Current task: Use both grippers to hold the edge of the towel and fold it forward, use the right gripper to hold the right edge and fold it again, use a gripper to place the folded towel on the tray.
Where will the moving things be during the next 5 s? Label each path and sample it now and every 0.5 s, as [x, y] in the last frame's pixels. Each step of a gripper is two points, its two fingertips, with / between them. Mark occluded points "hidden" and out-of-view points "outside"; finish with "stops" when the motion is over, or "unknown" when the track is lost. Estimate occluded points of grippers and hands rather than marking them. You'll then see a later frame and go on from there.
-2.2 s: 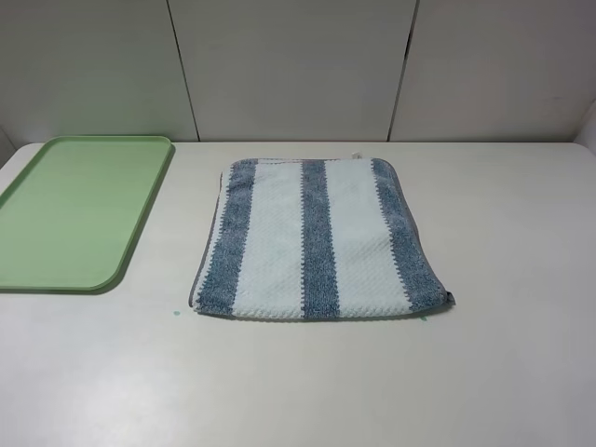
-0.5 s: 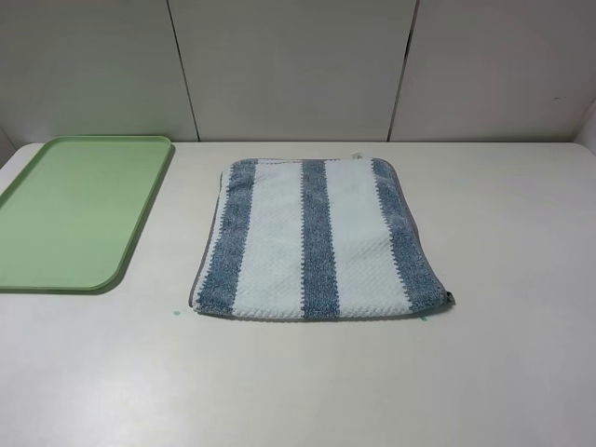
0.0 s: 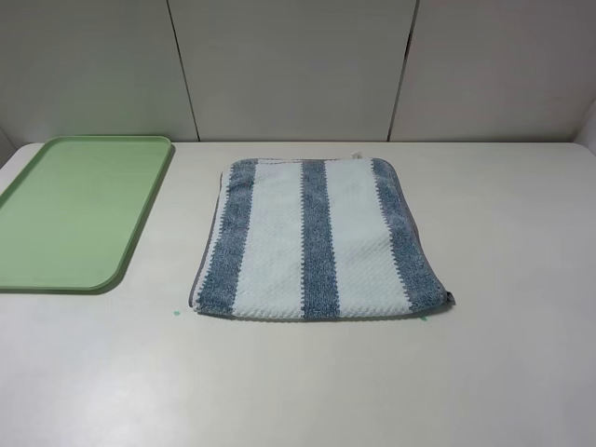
left gripper: outside outside outside outside outside [16, 194]/[28, 311] [38, 183]/[52, 294] stops
right gripper: outside outside outside outside outside [474, 321]/[493, 220] [444, 315]/[445, 224] [419, 334]/[411, 250] [417, 325]/[411, 249] [416, 325]/[405, 252] [414, 326]/[397, 256]

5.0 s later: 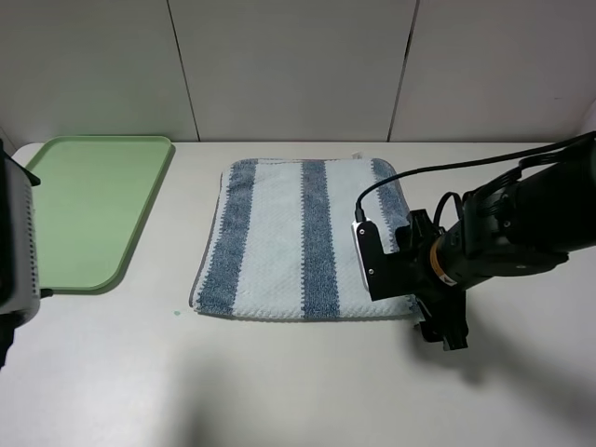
left gripper: [40, 183]/[53, 293] [40, 183]/[53, 292] [40, 184]/[52, 291] [40, 184]/[52, 291] [40, 184]/[52, 291] [51, 181]/[65, 287] [68, 199]/[73, 300] [104, 218]/[97, 313] [168, 243]/[148, 330] [204, 270]/[184, 346] [209, 272]/[189, 340]
right gripper: [414, 327]/[398, 256] [414, 322]/[393, 254] [414, 319]/[393, 253] [424, 312]/[406, 257] [421, 297]/[417, 286] stops

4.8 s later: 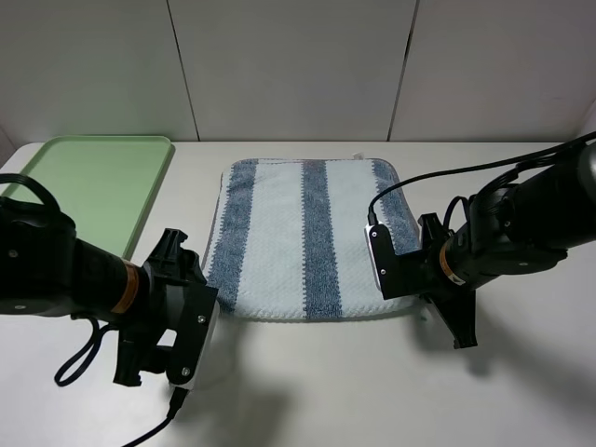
left gripper: [201, 273]/[183, 342] [227, 270]/[202, 337] [244, 268]/[214, 332] [235, 269]/[205, 327] [224, 274]/[197, 320] [208, 287]/[194, 312] [199, 300]/[197, 305] [199, 300]/[197, 305] [205, 281]/[203, 287] [205, 268]/[203, 273] [203, 265]/[201, 271]
right gripper: [421, 293]/[419, 288] [418, 293]/[417, 287] [416, 292]/[415, 287] [415, 292]/[414, 287] [415, 292]/[414, 287] [415, 292]/[414, 287] [415, 292]/[414, 287] [415, 292]/[414, 287] [417, 288]/[416, 282] [426, 267]/[426, 262] [435, 256]/[435, 251]

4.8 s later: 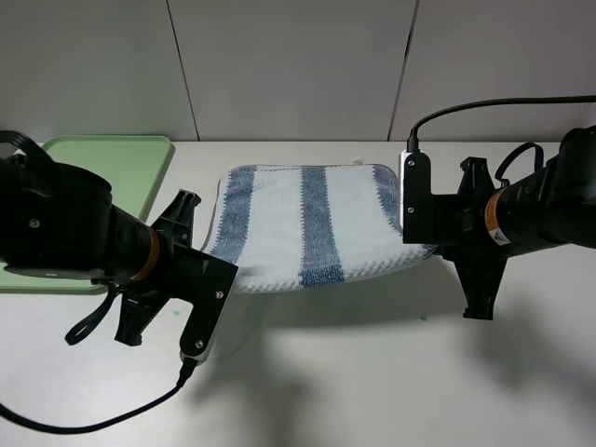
blue and white striped towel: [314, 228] [310, 230] [306, 233] [309, 237] [312, 241] [314, 244] [314, 240] [309, 246] [302, 246] [302, 247] [305, 241]
left gripper: [208, 271]/[206, 277] [195, 256]/[194, 262] [183, 240]/[183, 247] [181, 240]/[181, 246] [179, 240]/[179, 246] [175, 239]/[175, 246] [170, 214]/[170, 221] [166, 212]/[167, 219] [163, 205]/[164, 212] [178, 205]/[179, 211] [189, 192]/[190, 198]
right gripper: [435, 251]/[435, 246] [435, 264]/[435, 258] [435, 277]/[435, 271] [444, 272]/[444, 266] [453, 267]/[454, 260] [458, 254]/[459, 248] [457, 238]/[459, 231] [446, 245]/[447, 239] [429, 224]/[430, 217] [418, 212]/[419, 207] [417, 206]/[418, 201]

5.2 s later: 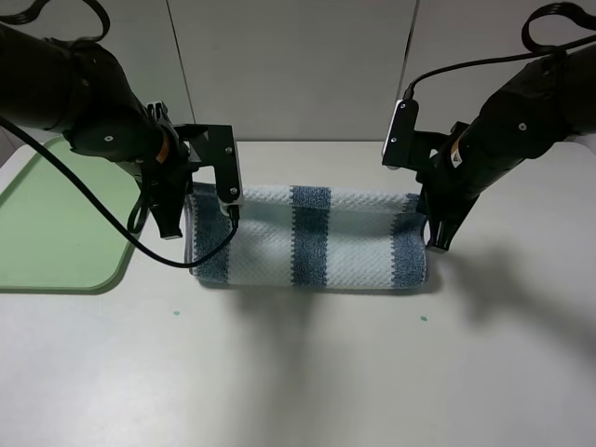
left gripper: [193, 185]/[194, 191] [195, 183]/[196, 189] [196, 183]/[197, 188] [192, 175]/[197, 194] [190, 170]/[199, 200] [192, 166]/[204, 205] [197, 158]/[214, 213] [197, 156]/[221, 210] [197, 155]/[224, 208] [198, 154]/[227, 206] [178, 121]/[215, 185]
right gripper: [417, 204]/[418, 198] [416, 201]/[417, 196] [415, 200]/[416, 195] [411, 207]/[416, 190] [400, 212]/[414, 178] [397, 215]/[413, 173] [394, 221]/[413, 170] [395, 223]/[416, 173] [394, 223]/[415, 172] stops

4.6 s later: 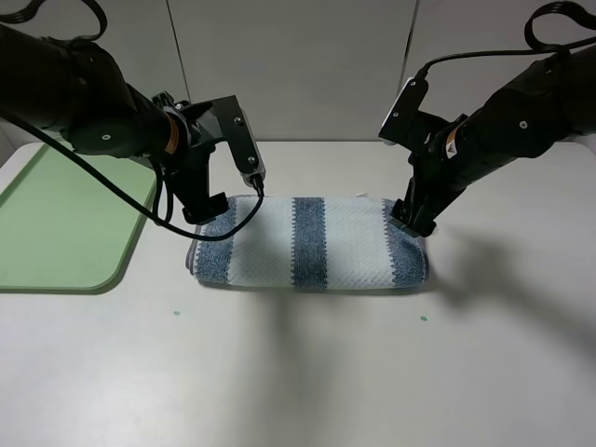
left gripper: [198, 154]/[227, 206] [170, 109]/[210, 177] [131, 66]/[183, 156] [56, 38]/[124, 160] [0, 32]/[64, 159] [0, 28]/[61, 156] stops
right gripper: [390, 221]/[413, 170] [390, 221]/[413, 170] [390, 221]/[413, 170] [390, 219]/[413, 171] [387, 217]/[415, 172] [385, 216]/[424, 178] [394, 223]/[449, 197] [387, 232]/[444, 222] [380, 242]/[439, 246] [378, 250]/[434, 262] [388, 254]/[423, 261]

